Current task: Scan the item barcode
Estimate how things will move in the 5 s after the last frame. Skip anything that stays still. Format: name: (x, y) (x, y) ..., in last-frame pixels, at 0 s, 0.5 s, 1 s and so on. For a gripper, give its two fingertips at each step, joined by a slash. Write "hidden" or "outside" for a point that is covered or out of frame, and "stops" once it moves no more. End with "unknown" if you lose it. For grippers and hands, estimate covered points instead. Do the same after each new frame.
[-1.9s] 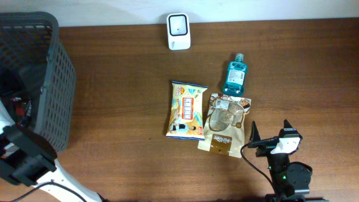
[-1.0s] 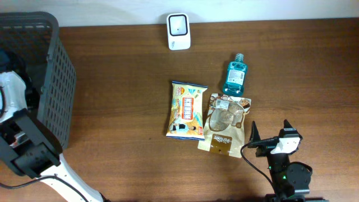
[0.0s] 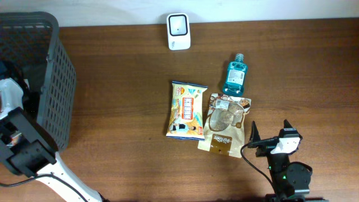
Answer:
black and red packet: hidden (31, 113) (33, 114) (33, 114) (33, 114) (33, 114) (32, 114) (27, 104) (9, 72) (35, 84) (35, 84)
robot's left gripper: (26, 116)/(33, 114) (27, 109)/(27, 108) (18, 88)/(19, 88) (21, 107)/(44, 99) (31, 119)/(50, 111) (39, 116)/(47, 112) (38, 115)/(45, 112) (33, 105)/(39, 102) (8, 72)/(16, 68) (46, 44)/(47, 44) (1, 58)/(20, 50)

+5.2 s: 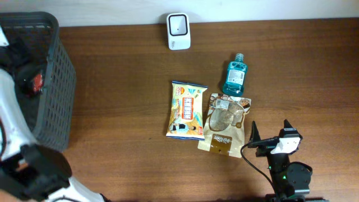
black and red packet: (35, 84) (35, 84) (36, 84) (36, 84) (35, 87) (33, 94) (31, 98) hidden hidden (31, 91) (31, 92)
robot's left gripper: (8, 60)/(27, 52) (21, 71)/(38, 66) (27, 67)/(41, 63) (35, 70)/(45, 67) (39, 78)/(48, 76) (36, 92)/(44, 87) (21, 86)/(31, 80) (20, 109)/(31, 101) (32, 103)/(38, 98) (19, 78)/(26, 70) (32, 96)/(36, 87)

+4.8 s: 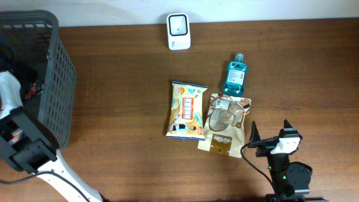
black and red packet: (31, 91) (32, 94) (33, 97) (28, 94) (2, 76) (10, 25) (159, 29) hidden hidden (212, 90) (212, 90)
robot's left gripper: (29, 88)/(33, 79) (37, 103)/(40, 95) (38, 104)/(42, 98) (37, 103)/(40, 98) (1, 72)/(2, 71) (21, 29)/(21, 29) (162, 38)/(163, 38) (213, 81)/(213, 81) (209, 94)/(218, 94) (187, 59)/(202, 58) (49, 68)/(83, 54)

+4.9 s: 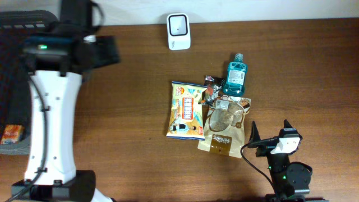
small orange pack: (12, 134) (12, 134) (12, 134) hidden hidden hidden hidden hidden (43, 46) hidden (216, 111)
robot's left gripper: (77, 63)/(110, 53) outside outside/(15, 104) outside/(15, 111) (10, 132)/(28, 119) (9, 137)/(22, 125) (17, 133)/(23, 127) (19, 126)/(19, 126) (7, 65)/(7, 65) (150, 59)/(150, 59) (221, 97)/(221, 97)

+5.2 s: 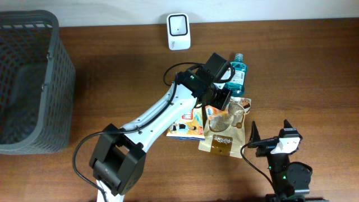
robot's left gripper: (215, 96)/(229, 102) (183, 78)/(210, 84) (150, 108)/(183, 117) (147, 112)/(180, 121) (147, 110)/(179, 121) (130, 130)/(158, 145) (119, 135)/(146, 146) (117, 127)/(146, 139) (118, 130)/(146, 142) (123, 132)/(150, 146) (124, 135)/(151, 149)
robot's right gripper: (250, 123)/(280, 121) (250, 123)/(280, 121) (251, 123)/(280, 121) (250, 123)/(280, 121) (250, 123)/(280, 121) (251, 123)/(280, 121) (250, 123)/(280, 121) (250, 123)/(280, 121) (250, 123)/(280, 121) (250, 123)/(280, 121) (226, 137)/(246, 124)

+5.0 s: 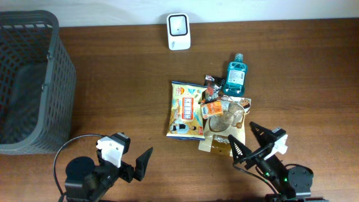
robot's left gripper: (124, 135)/(151, 149) (124, 136)/(151, 149) (125, 136)/(151, 150) (125, 136)/(151, 150) (125, 136)/(151, 150) (125, 136)/(151, 150) (125, 136)/(151, 150) (125, 136)/(151, 150) (125, 136)/(151, 150) (125, 141)/(151, 153) (126, 143)/(151, 155)
robot's right gripper: (226, 137)/(246, 124) (244, 129)/(270, 110) (222, 86)/(239, 74) (186, 110)/(210, 108) (181, 110)/(201, 108) (179, 100)/(198, 98) (176, 109)/(197, 106) (181, 108)/(194, 107) (180, 111)/(196, 109) (175, 107)/(196, 102) (176, 112)/(198, 108)

